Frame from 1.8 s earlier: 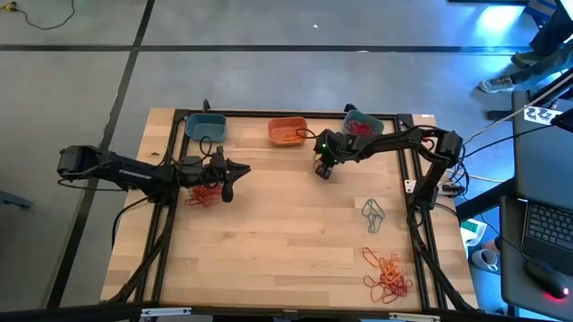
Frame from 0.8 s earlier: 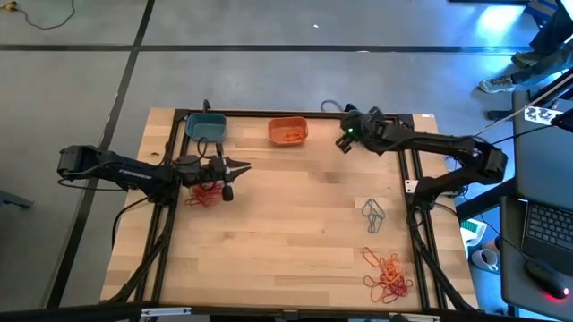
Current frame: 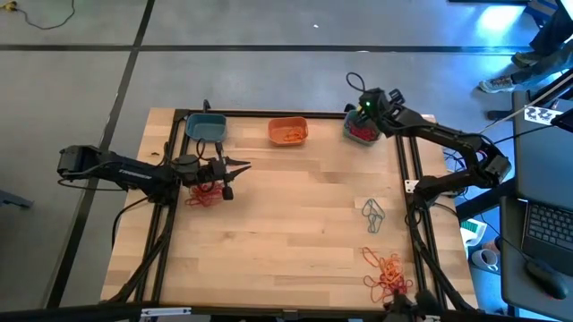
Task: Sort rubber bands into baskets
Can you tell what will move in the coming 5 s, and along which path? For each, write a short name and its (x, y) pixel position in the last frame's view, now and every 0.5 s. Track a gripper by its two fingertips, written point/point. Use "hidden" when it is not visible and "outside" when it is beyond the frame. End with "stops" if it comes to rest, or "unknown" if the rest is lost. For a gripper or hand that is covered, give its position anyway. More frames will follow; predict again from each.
red rubber band: (210, 191) (210, 191) (210, 191) (210, 191) (210, 191) (210, 191) hidden hidden hidden (265, 195) (269, 195)
robot's left gripper: (250, 164)/(251, 167) (250, 164)/(251, 167) (250, 164)/(251, 167) (250, 164)/(251, 167) (250, 177)/(251, 184) (230, 185)/(232, 190) (224, 193)/(225, 197) (228, 195)/(228, 196) (251, 195)/(251, 196) (267, 193)/(267, 193) (278, 193)/(278, 194)
robot's right gripper: (372, 104)/(372, 104) (367, 117)/(371, 114) (358, 124)/(365, 119) (323, 139)/(329, 131) (305, 175)/(307, 166) (305, 186)/(307, 177) (305, 187)/(307, 178) (305, 187)/(307, 178) (302, 186)/(304, 177) (286, 194)/(287, 180) (273, 204)/(272, 189)

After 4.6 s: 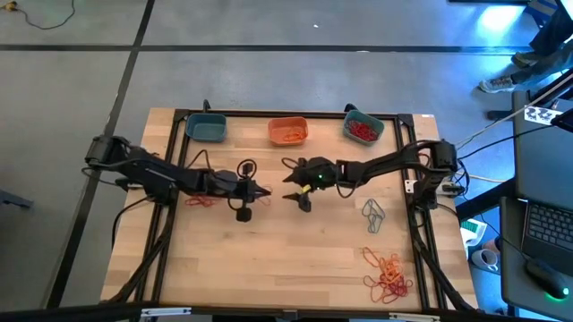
red rubber band: (265, 195) (270, 195) (272, 196) (276, 193) (308, 166) (342, 139) (355, 131) (359, 131) (360, 131) hidden hidden
robot's left gripper: (270, 193)/(270, 194) (279, 193)/(279, 194) (279, 193)/(279, 194) (271, 194)/(270, 201) (261, 196)/(261, 203) (261, 196)/(261, 202) (261, 195)/(261, 202) (261, 195)/(261, 202) (234, 190)/(236, 196) (220, 190)/(222, 196) (220, 194)/(222, 200)
robot's right gripper: (282, 198)/(282, 183) (272, 203)/(272, 189) (272, 196)/(272, 196) (277, 188)/(277, 187) (306, 156)/(307, 155) (342, 120)/(342, 120) (362, 115)/(362, 114) (361, 126)/(369, 120) (357, 128)/(365, 122) (357, 131)/(365, 125) (352, 135)/(363, 127)

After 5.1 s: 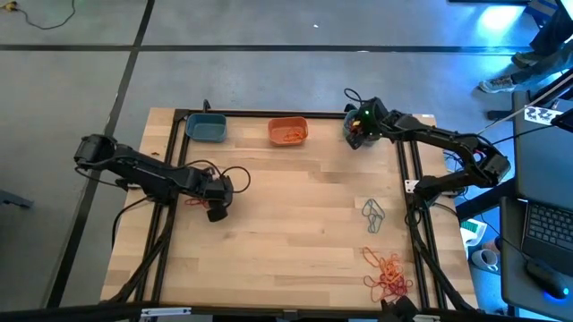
red rubber band: hidden (209, 194) (219, 195) (230, 197) (235, 198) (250, 194) (266, 181) (272, 185) stops
red rubber band: hidden (209, 194) (217, 196) (226, 198) (229, 199) (248, 195) (264, 183) (268, 184) stops
red rubber band: hidden (209, 183) (218, 190) (230, 196) (235, 197) (249, 191) (265, 174) (267, 174) stops
red rubber band: (206, 198) (206, 198) (208, 200) (213, 202) (217, 203) (243, 204) (255, 201) (261, 199) stops
robot's left gripper: (220, 194)/(222, 200) (225, 197)/(225, 197) (231, 194)/(231, 196) (238, 192)/(238, 193) (242, 189)/(243, 196) (256, 184)/(256, 193) (264, 167)/(265, 175) (273, 185)/(273, 192) (264, 176)/(266, 184) stops
robot's right gripper: (352, 133)/(362, 125) (343, 142)/(351, 133) (336, 148)/(345, 137) (324, 158)/(330, 145) (317, 166)/(322, 152) (314, 175)/(318, 160) (312, 174)/(316, 159) (307, 184)/(309, 168) (289, 187)/(292, 172) (281, 185)/(284, 175) (284, 180)/(284, 179)

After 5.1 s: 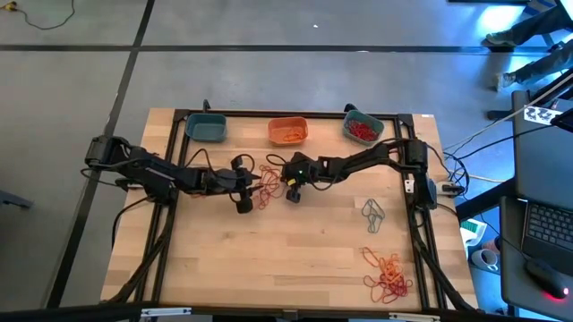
red rubber band: (275, 185) (276, 185) (278, 184) (283, 182) (288, 182) (298, 178) (338, 156) (350, 137) (350, 138) (349, 140) hidden
robot's right gripper: (284, 180)/(285, 179) (287, 179)/(287, 179) (288, 179)/(288, 179) (294, 178)/(294, 178) (300, 175)/(300, 174) (302, 169)/(302, 169) (349, 127)/(349, 127) (362, 115)/(362, 115) (368, 128)/(376, 122) (348, 148)/(356, 141) (350, 158)/(358, 152)

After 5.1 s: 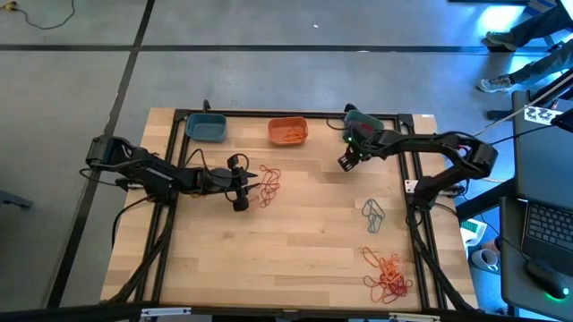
robot's right gripper: (348, 157)/(356, 152) (346, 152)/(353, 147) (344, 139)/(351, 134) (344, 136)/(351, 131) (345, 137)/(353, 131) (350, 136)/(358, 130) (342, 143)/(347, 135) (344, 145)/(346, 136) (343, 139)/(344, 133) (346, 135)/(346, 134) (364, 120)/(365, 120)

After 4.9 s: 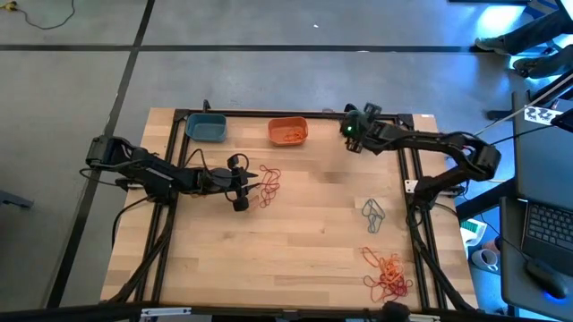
red rubber band: (270, 183) (270, 183) (270, 183) (270, 183) (270, 183) (270, 183) (270, 183) (274, 184) (290, 185) (309, 184) (334, 172)
robot's right gripper: (359, 122)/(359, 122) (362, 125)/(364, 124) (345, 134)/(352, 127) (304, 167)/(305, 158) (286, 189)/(286, 180) (278, 191)/(278, 183) (279, 187)/(279, 187) (285, 185)/(285, 185) (305, 187)/(305, 187) (326, 177)/(326, 176) (347, 155)/(348, 155)

